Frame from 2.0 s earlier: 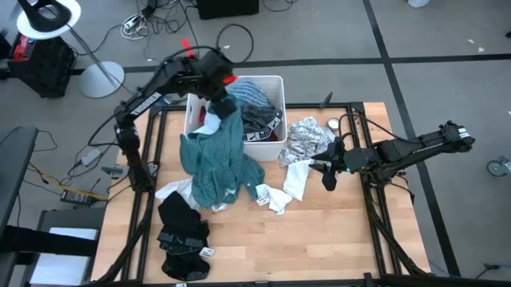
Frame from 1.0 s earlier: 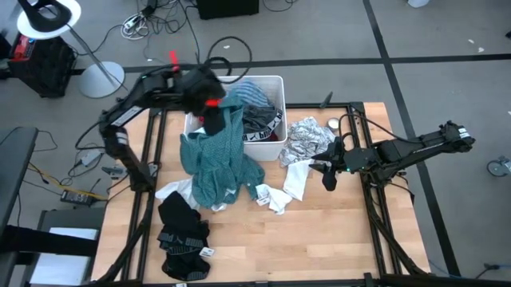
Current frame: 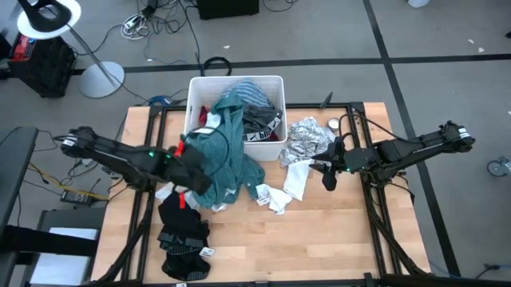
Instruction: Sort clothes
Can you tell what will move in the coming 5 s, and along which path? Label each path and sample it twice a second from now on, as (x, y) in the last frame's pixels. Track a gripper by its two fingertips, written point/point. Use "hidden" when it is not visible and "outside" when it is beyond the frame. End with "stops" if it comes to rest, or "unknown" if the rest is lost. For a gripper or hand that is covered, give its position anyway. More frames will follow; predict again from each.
teal patterned shirt: (220, 156) (220, 156) (220, 156) (224, 151) (215, 131) (204, 108) (208, 100) (216, 128) (216, 137) stops
robot's left gripper: (200, 166)/(205, 170) (210, 180)/(215, 183) (215, 182)/(215, 182) (215, 146)/(215, 146) (192, 78)/(192, 78) (165, 11)/(165, 11) outside (213, 71)/(213, 71) (218, 109)/(218, 109) (220, 117)/(224, 123) (219, 114)/(223, 120)

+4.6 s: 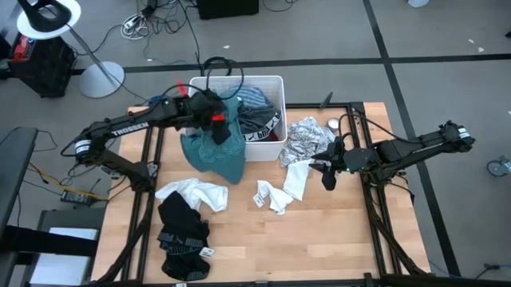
teal patterned shirt: (216, 139) (216, 139) (217, 139) (217, 139) (216, 140) (216, 140) (217, 139) (219, 139) (214, 132) (209, 123) (210, 125)
robot's left gripper: (221, 115)/(225, 120) (215, 116)/(219, 122) (214, 135)/(218, 142) (211, 150)/(215, 157) (202, 168)/(206, 175) (207, 175)/(211, 180) (219, 166)/(222, 171) (231, 165)/(231, 166) (223, 118)/(223, 118) (200, 61)/(200, 61) (222, 91)/(222, 91)

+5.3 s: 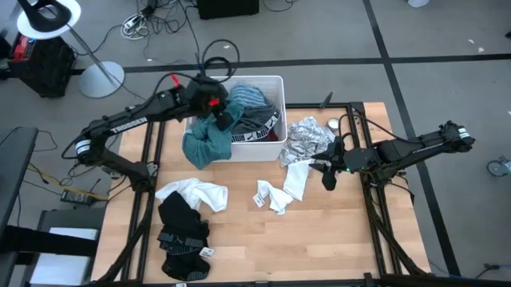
robot's left gripper: (228, 100)/(229, 101) (221, 100)/(225, 106) (206, 107)/(210, 113) (203, 139)/(207, 144) (201, 153)/(205, 158) (196, 167)/(201, 171) (191, 171)/(195, 174) (203, 169)/(203, 169) (212, 156)/(212, 156) (212, 142)/(212, 142) (203, 123)/(203, 123)

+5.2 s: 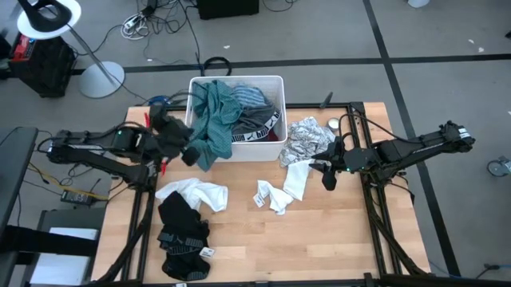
teal patterned shirt: (211, 124) (211, 124) (211, 124) (211, 124) (212, 122) (213, 116) (214, 113) stops
robot's left gripper: (195, 130)/(195, 130) (185, 150)/(185, 150) (197, 168)/(197, 168) (206, 161)/(206, 161) (216, 153)/(216, 153) (216, 133)/(216, 133) (209, 91)/(209, 91) (217, 94)/(217, 94) (223, 113)/(223, 113) (237, 126)/(237, 126) (239, 124)/(239, 124)

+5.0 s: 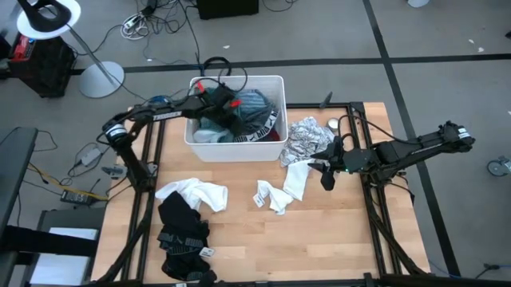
robot's left gripper: (239, 124)/(239, 124) (228, 114)/(228, 114) (213, 146)/(213, 146) (195, 173)/(195, 173) (187, 194)/(187, 194) (188, 203)/(188, 203) (185, 197)/(190, 203) (186, 221)/(193, 226) (182, 223)/(187, 230) (183, 222)/(184, 231) (183, 227)/(183, 230)

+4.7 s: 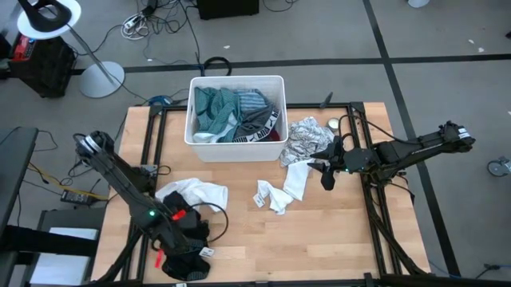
black boxer briefs: (184, 238) (186, 239) (197, 223) (207, 210) (212, 211) (216, 213) stops
robot's left gripper: (185, 221)/(185, 231) (183, 229)/(183, 229) (188, 206)/(188, 206) (195, 192)/(195, 192) (194, 194)/(194, 195) (194, 194)/(194, 197) (206, 199)/(206, 199) (222, 190)/(223, 198) (224, 199)/(226, 206) (222, 209)/(223, 215) (218, 206)/(220, 212)

